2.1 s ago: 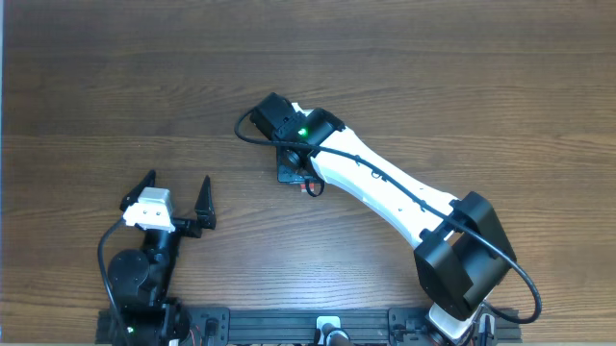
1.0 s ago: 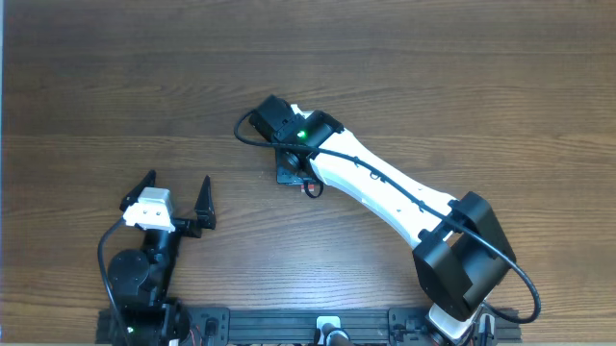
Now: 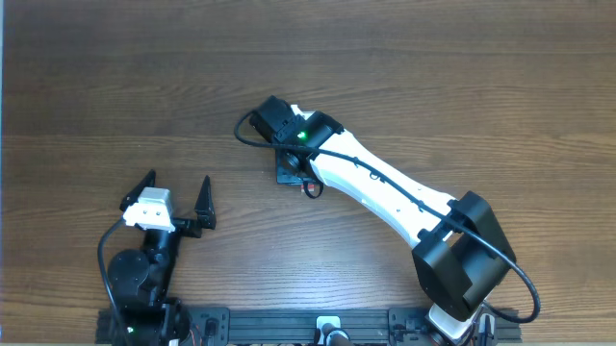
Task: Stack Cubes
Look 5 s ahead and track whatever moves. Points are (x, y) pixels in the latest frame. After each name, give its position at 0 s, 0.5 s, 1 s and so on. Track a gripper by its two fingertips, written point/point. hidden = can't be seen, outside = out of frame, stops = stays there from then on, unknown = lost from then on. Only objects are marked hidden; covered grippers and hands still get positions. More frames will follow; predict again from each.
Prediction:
robot's right gripper: (298, 171)/(310, 171) (293, 172)/(315, 171) (285, 174)/(331, 171) (285, 120)/(333, 118) (286, 127)/(329, 125) (292, 130)/(328, 128) (294, 131)/(322, 129) (299, 130)/(315, 129) (304, 130)/(310, 130) (306, 129)/(308, 129) (307, 117)/(310, 117)

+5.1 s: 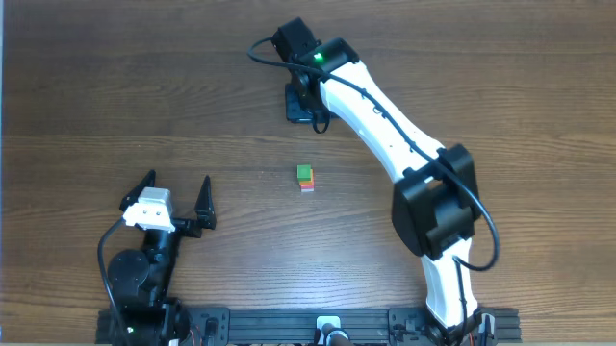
robot's right gripper: (309, 115)/(311, 115) (300, 129)/(304, 128) (304, 164)/(308, 164) (302, 165)/(306, 165) (301, 166)/(305, 166) (301, 167)/(305, 167) (301, 168)/(305, 168) (291, 169)/(315, 168) (284, 157)/(331, 156) (375, 75)/(424, 81) (419, 68)/(469, 74)

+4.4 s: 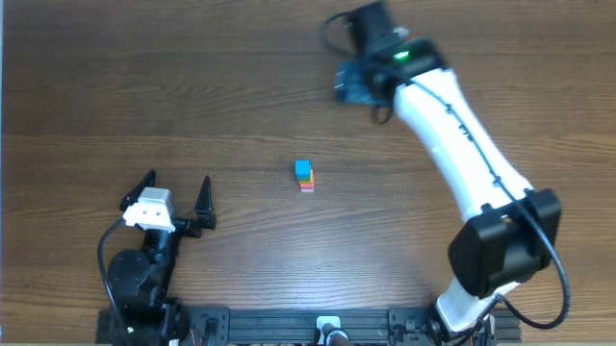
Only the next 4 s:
robot's right gripper: (350, 86)/(398, 91) (415, 65)/(464, 71) (420, 118)/(472, 118) (435, 157)/(487, 157) (432, 167)/(486, 165) (421, 174)/(472, 170) (419, 177)/(469, 173) stops

